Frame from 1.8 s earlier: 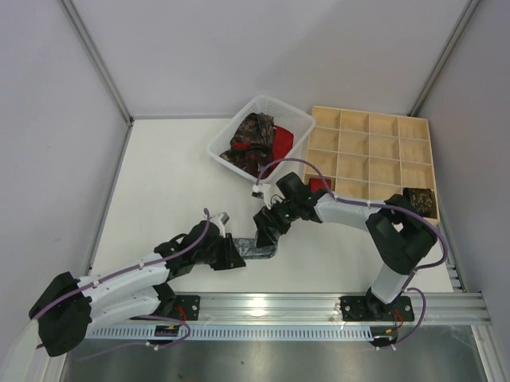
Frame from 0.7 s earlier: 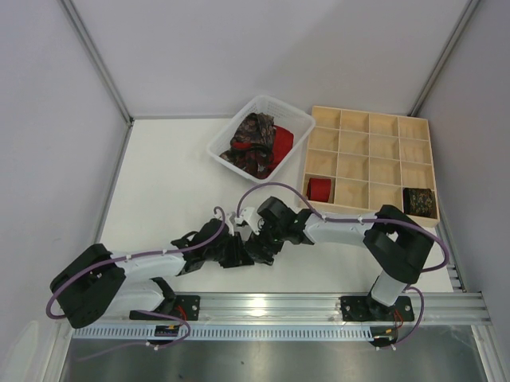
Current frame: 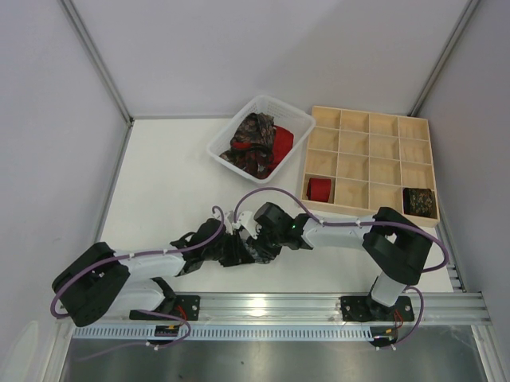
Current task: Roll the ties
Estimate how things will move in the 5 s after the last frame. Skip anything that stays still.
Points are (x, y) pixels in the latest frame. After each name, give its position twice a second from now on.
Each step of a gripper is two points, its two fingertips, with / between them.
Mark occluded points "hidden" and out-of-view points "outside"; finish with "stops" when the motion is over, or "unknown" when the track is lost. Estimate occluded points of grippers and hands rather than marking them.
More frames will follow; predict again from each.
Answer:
grey patterned tie: (248, 250) (246, 250) (245, 251) (244, 251) (242, 250) (241, 251) (241, 254) (240, 255) (239, 257) (243, 259) (255, 258)
robot's left gripper: (250, 260)/(253, 260) (248, 260)/(252, 259) (243, 261)/(247, 260) (242, 261)/(246, 260) (238, 262)/(242, 261) (243, 245)/(245, 244) (255, 246)/(256, 246) (254, 247)/(255, 247) (247, 248)/(249, 248) (230, 252)/(230, 252) (242, 264)/(242, 264)
robot's right gripper: (261, 255)/(264, 248) (259, 259)/(263, 250) (256, 266)/(264, 247) (251, 268)/(260, 252) (250, 268)/(265, 247) (258, 244)/(281, 234) (269, 256)/(284, 266) (253, 257)/(268, 270) (256, 251)/(271, 267) (273, 249)/(288, 265) (278, 256)/(293, 273)

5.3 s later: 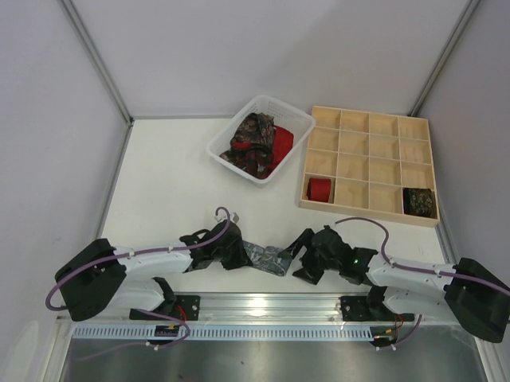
grey patterned tie: (261, 258) (262, 258) (262, 257) (262, 255) (252, 256) (247, 261) (244, 263) (238, 266) (231, 268) (228, 268) (225, 269)
robot's left gripper: (252, 264)/(252, 264) (252, 264)/(252, 264) (252, 265)/(252, 265) (255, 264)/(255, 264) (255, 252)/(255, 252) (260, 250)/(260, 250) (256, 254)/(256, 254) (252, 255)/(252, 255) (241, 257)/(241, 257) (227, 268)/(227, 268) (226, 268)/(226, 268)
robot's right gripper: (279, 255)/(293, 272) (276, 256)/(289, 271) (268, 255)/(279, 266) (276, 257)/(280, 259) (278, 255)/(283, 256) (269, 258)/(281, 257) (260, 259)/(279, 251) (252, 258)/(270, 245) (254, 261)/(270, 247) (246, 259)/(264, 243) (237, 263)/(252, 246)

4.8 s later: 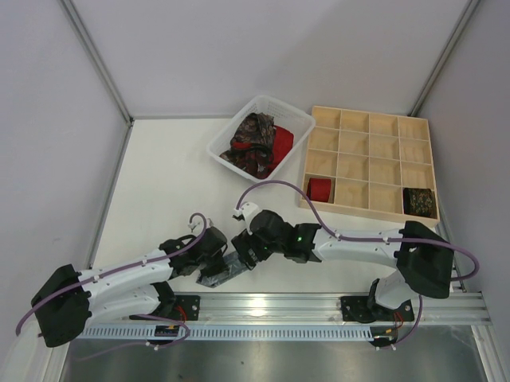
grey patterned tie: (226, 268) (224, 270) (229, 263) (229, 263) (230, 263) (231, 263) (231, 264) (233, 265) stops
robot's left gripper: (226, 269)/(226, 269) (226, 269)/(226, 269) (225, 267)/(225, 267) (222, 258)/(222, 258) (224, 255)/(224, 255) (232, 256)/(232, 256) (239, 258)/(239, 258) (236, 253)/(236, 253) (231, 253)/(231, 253) (251, 234)/(251, 234) (253, 244)/(253, 244)
robot's right gripper: (240, 258)/(257, 242) (232, 271)/(246, 254) (241, 246)/(258, 234) (267, 229)/(281, 230) (264, 240)/(270, 241) (259, 246)/(265, 247) (257, 248)/(264, 249) (265, 236)/(286, 238) (265, 236)/(284, 238) (268, 229)/(285, 233) (260, 238)/(273, 243)

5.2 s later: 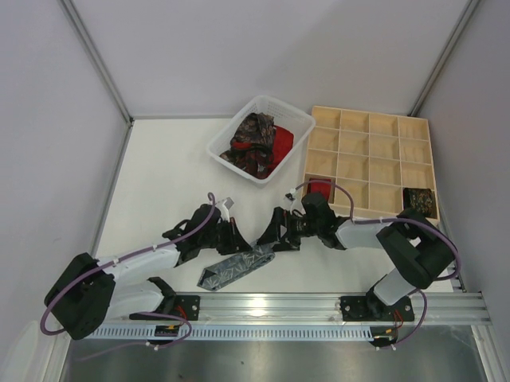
grey patterned tie: (237, 266) (235, 266) (233, 266) (232, 267) (229, 267) (226, 268) (231, 264) (241, 256) (252, 253) (244, 257) (246, 255)
robot's left gripper: (251, 248)/(251, 248) (247, 249)/(247, 249) (244, 250)/(244, 250) (237, 247)/(237, 247) (236, 250)/(236, 250) (235, 251)/(235, 251) (235, 251)/(235, 251) (233, 246)/(233, 246) (236, 250)/(236, 250) (237, 255)/(237, 255) (242, 253)/(242, 253)
robot's right gripper: (257, 243)/(271, 249) (249, 254)/(262, 257) (248, 251)/(258, 255) (247, 250)/(258, 253) (242, 249)/(253, 253) (239, 248)/(247, 251) (242, 250)/(245, 251) (257, 243)/(262, 243) (273, 238)/(280, 236) (270, 245)/(275, 241) (267, 249)/(272, 245)

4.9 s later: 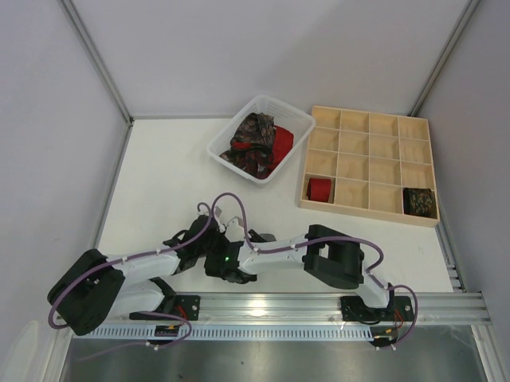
robot's left gripper: (242, 253)/(242, 253) (243, 253)/(243, 253) (243, 253)/(243, 253) (241, 253)/(241, 253) (232, 257)/(232, 257) (224, 256)/(224, 256) (223, 255)/(223, 255) (233, 278)/(233, 278) (241, 272)/(241, 272) (233, 252)/(233, 252) (220, 265)/(220, 265)
robot's right gripper: (267, 248)/(272, 244) (261, 254)/(272, 246) (247, 257)/(262, 248) (249, 261)/(269, 248) (246, 250)/(267, 241) (247, 247)/(249, 247) (245, 251)/(246, 251) (245, 216)/(245, 216) (248, 236)/(248, 236) (259, 253)/(259, 253) (272, 256)/(272, 256)

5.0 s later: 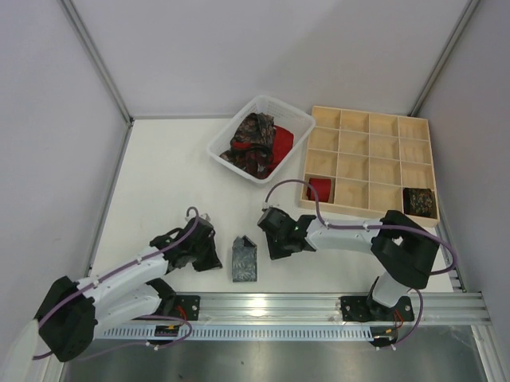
grey patterned tie: (245, 259) (242, 260) (242, 259) (242, 259) (242, 260) (239, 260) (236, 259) (233, 258) stops
robot's left gripper: (220, 265)/(220, 265) (233, 267)/(233, 267) (220, 261)/(220, 261) (243, 224)/(243, 224) (234, 241)/(234, 241) (218, 240)/(218, 240) (216, 239)/(216, 239) (216, 254)/(216, 254) (224, 261)/(224, 261) (220, 248)/(220, 248) (237, 246)/(237, 246)
robot's right gripper: (272, 256)/(272, 256) (254, 260)/(254, 260) (276, 249)/(280, 248) (278, 276)/(278, 276) (259, 284)/(259, 284) (256, 269)/(256, 269) (261, 242)/(262, 243) (260, 257)/(262, 258) (250, 261)/(253, 261) (260, 252)/(276, 252) (260, 246)/(277, 250)

